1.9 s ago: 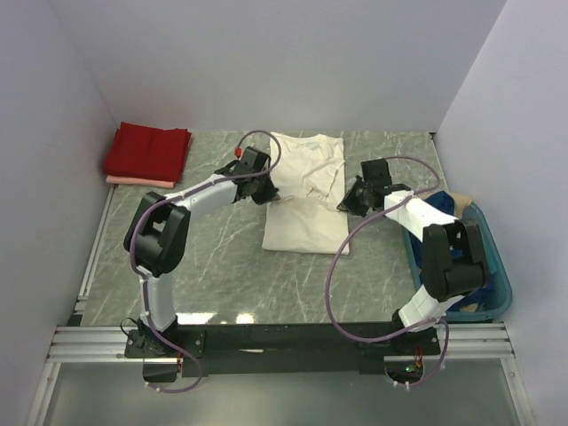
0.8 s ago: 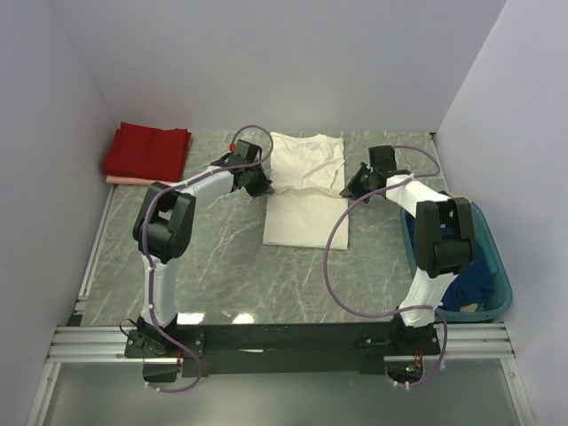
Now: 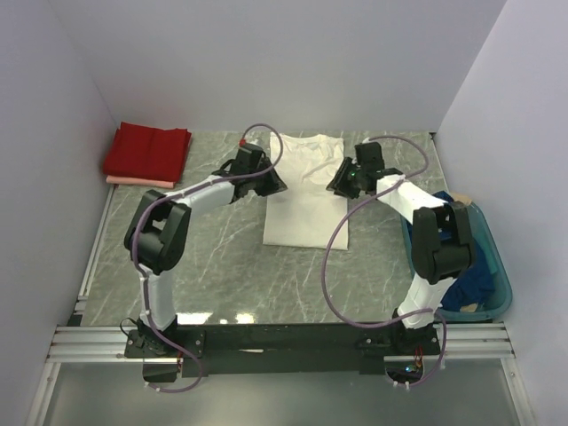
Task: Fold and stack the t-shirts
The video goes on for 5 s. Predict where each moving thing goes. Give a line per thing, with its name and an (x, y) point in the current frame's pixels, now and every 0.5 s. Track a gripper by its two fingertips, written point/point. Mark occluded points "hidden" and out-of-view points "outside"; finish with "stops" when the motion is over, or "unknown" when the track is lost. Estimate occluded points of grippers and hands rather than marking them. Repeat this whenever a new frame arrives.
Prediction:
white t-shirt: (306, 191) (306, 191) (304, 195) (296, 209) (287, 228) (284, 234) stops
robot's left gripper: (282, 188)/(286, 186) (290, 192)/(292, 191) (283, 197)/(285, 196) (271, 217)/(272, 216) (256, 247)/(258, 246) (256, 232)/(258, 230) (250, 236)/(252, 235) (245, 233)/(248, 231) (232, 235)/(240, 230) (230, 278)/(238, 273) (234, 295)/(242, 289)
robot's right gripper: (328, 188)/(336, 192) (325, 191)/(331, 194) (325, 193)/(331, 195) (315, 211)/(321, 213) (305, 239)/(311, 240) (309, 237)/(315, 238) (319, 233)/(322, 234) (321, 231)/(323, 232) (332, 240)/(338, 242) (325, 290)/(333, 293) (323, 292)/(330, 296)

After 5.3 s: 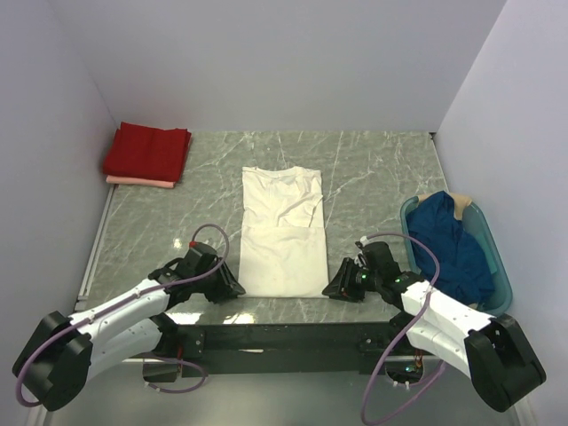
white t-shirt: (283, 233) (283, 233) (284, 239) (285, 240) (284, 222) (285, 214) (280, 205) (275, 196) (270, 188) stops
robot's left gripper: (237, 295)/(244, 290) (242, 295)/(242, 295) (242, 299)/(242, 299) (240, 290)/(240, 290) (241, 241)/(241, 241) (243, 198)/(243, 198) (248, 175)/(248, 175) (245, 171)/(245, 171) (226, 167)/(228, 164) (212, 175)/(220, 167) (240, 179)/(242, 177)
robot's right gripper: (323, 293)/(329, 296) (325, 296)/(325, 296) (332, 303)/(332, 303) (335, 293)/(335, 293) (331, 249)/(331, 249) (332, 204)/(332, 204) (329, 175)/(329, 175) (320, 164)/(320, 164) (313, 144)/(321, 151) (296, 162)/(307, 165) (292, 181)/(304, 182)

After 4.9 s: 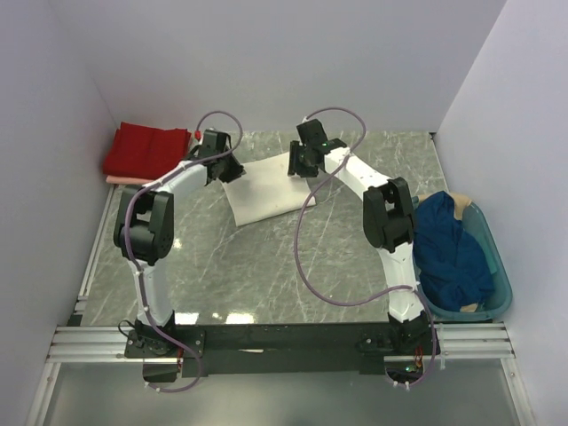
white t-shirt: (267, 188) (270, 192) (277, 210) (281, 224) (281, 224) (281, 224) (280, 222) (245, 201) (195, 170) (173, 147) (167, 139)
robot's left gripper: (240, 174)/(243, 171) (237, 193)/(239, 192) (247, 208)/(248, 207) (241, 219)/(249, 214) (233, 212)/(250, 203) (239, 220)/(255, 212) (251, 214)/(251, 214) (217, 180)/(218, 180) (172, 147)/(172, 147) (159, 123)/(159, 123) (154, 112)/(154, 112)
robot's right gripper: (289, 174)/(301, 175) (298, 200)/(310, 200) (311, 225)/(323, 225) (315, 242)/(329, 242) (310, 234)/(328, 234) (313, 237)/(330, 237) (312, 235)/(329, 236) (314, 234)/(330, 234) (314, 237)/(329, 237) (313, 237)/(327, 237) (312, 234)/(325, 233)

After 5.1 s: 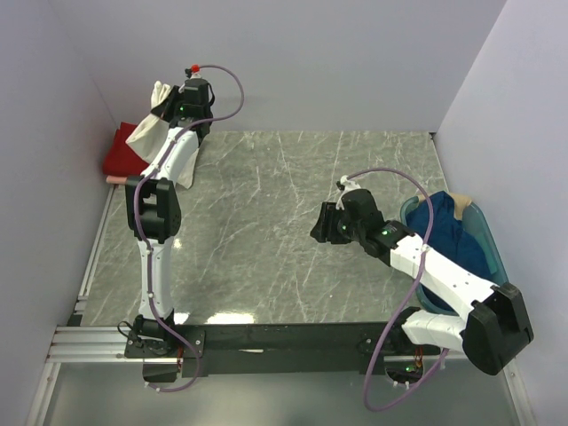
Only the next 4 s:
white t-shirt: (166, 138) (169, 136) (165, 129) (161, 129) (154, 139) (146, 147) stops
robot's left gripper: (154, 112)/(154, 112) (161, 110)/(161, 110) (160, 102)/(160, 102) (153, 100)/(153, 100) (138, 109)/(139, 109) (107, 125)/(127, 124) (145, 128)/(171, 115) (237, 196)/(264, 188) (246, 227)/(274, 220)
robot's right gripper: (311, 233)/(325, 233) (312, 232)/(326, 232) (313, 229)/(327, 229) (314, 230)/(327, 229) (310, 231)/(323, 231) (307, 232)/(321, 232) (309, 224)/(324, 224) (319, 212)/(334, 212) (333, 224)/(348, 225)

